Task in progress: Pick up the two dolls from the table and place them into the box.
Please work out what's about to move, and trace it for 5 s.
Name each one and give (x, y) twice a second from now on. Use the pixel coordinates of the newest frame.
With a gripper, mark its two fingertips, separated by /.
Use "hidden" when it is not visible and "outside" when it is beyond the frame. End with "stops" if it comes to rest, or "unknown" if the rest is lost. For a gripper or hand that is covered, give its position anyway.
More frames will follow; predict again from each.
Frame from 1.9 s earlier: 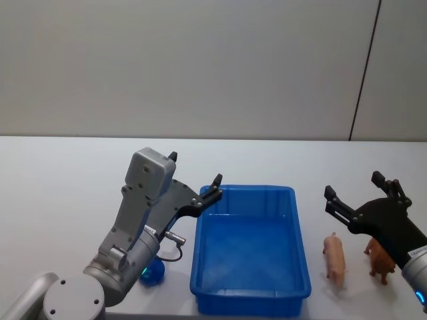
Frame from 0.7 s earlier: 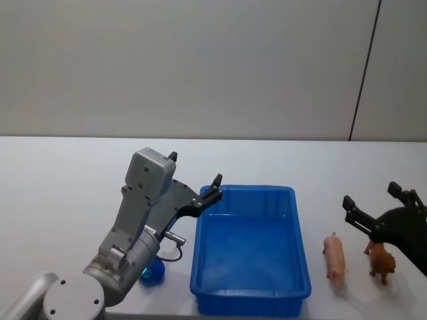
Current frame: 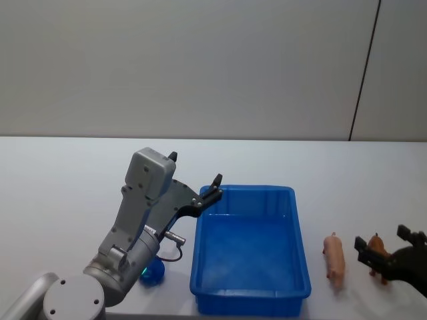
brown toy lion: (380, 259) (380, 259) (380, 259) (381, 256) (365, 229) (345, 195) (321, 168) (273, 177) (258, 273) stops
robot's right gripper: (356, 245)/(396, 232) (362, 259)/(402, 248) (364, 264)/(401, 254) (371, 262)/(391, 258) (373, 244)/(392, 239) (361, 200)/(380, 193) (312, 178)/(329, 169) (266, 187)/(282, 178) (250, 201)/(282, 180) (272, 212)/(308, 191) (295, 237)/(333, 217)

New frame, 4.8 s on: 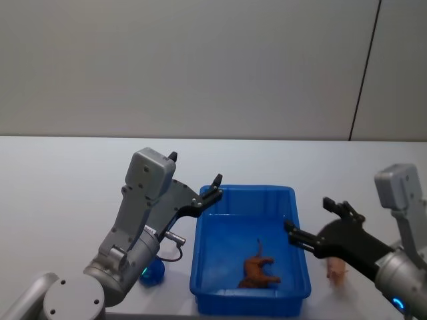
pink toy pig: (335, 260) (335, 260) (335, 260) (335, 260) (334, 255) (333, 250) (333, 238) (332, 205) (309, 188) (275, 207) (241, 226)
robot's right gripper: (287, 228)/(323, 207) (307, 247)/(345, 228) (317, 259)/(356, 244) (318, 263)/(355, 250) (315, 261)/(340, 252) (321, 259)/(334, 255) (326, 242)/(339, 238) (326, 204)/(340, 198) (300, 194)/(314, 188) (271, 209)/(294, 198) (282, 210)/(318, 193)

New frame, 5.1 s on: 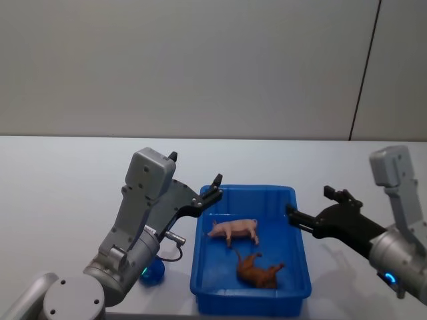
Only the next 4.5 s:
round blue toy: (151, 270) (151, 270) (151, 270) (151, 270) (151, 270) (151, 270) (151, 270) (152, 271) (174, 246) (196, 221)
robot's left gripper: (173, 155)/(215, 175) (172, 155)/(214, 176) (143, 166)/(186, 187) (121, 190)/(164, 210) (125, 224)/(164, 244) (129, 242)/(166, 262) (135, 248)/(171, 268) (142, 259)/(163, 271) (149, 246)/(166, 256) (185, 208)/(199, 217)
robot's right gripper: (289, 210)/(325, 193) (307, 216)/(343, 198) (312, 218)/(348, 200) stops

